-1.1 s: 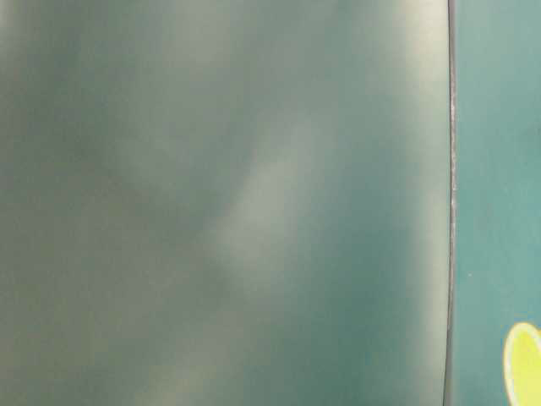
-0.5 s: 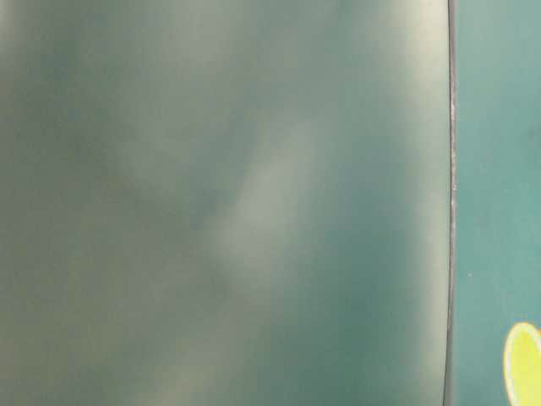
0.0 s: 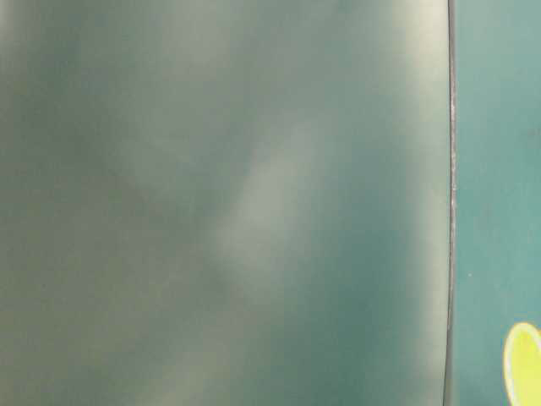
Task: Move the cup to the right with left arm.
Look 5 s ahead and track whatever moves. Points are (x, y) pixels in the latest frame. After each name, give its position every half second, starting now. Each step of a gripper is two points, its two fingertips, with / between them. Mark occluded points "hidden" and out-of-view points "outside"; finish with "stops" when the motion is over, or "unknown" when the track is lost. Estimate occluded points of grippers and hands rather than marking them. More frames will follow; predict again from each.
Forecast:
yellow-orange plastic cup: (533, 372) (533, 372) (533, 372) (533, 372) (533, 371) (533, 368) (534, 364) (530, 358) (505, 321) (460, 203) (436, 73)
robot's left gripper: outside outside (415, 397)/outside (469, 404)/outside (497, 375)/outside (528, 359)/outside (526, 321)/outside (526, 316)/outside (454, 279)/(485, 294) (398, 156)/(417, 144) (366, 33)/outside

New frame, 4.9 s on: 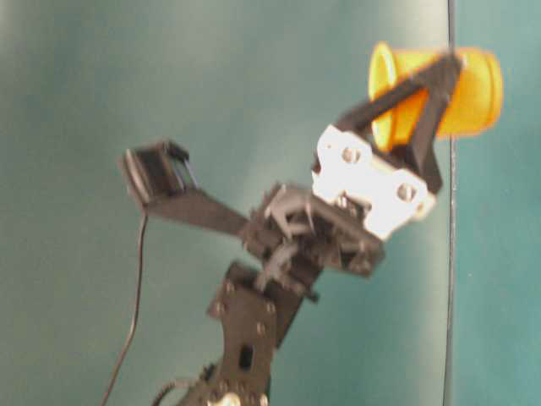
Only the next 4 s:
yellow-orange plastic cup: (434, 95) (441, 5) hidden hidden hidden hidden hidden hidden hidden
robot's left gripper: (374, 59)/(389, 27) outside outside outside outside outside stops

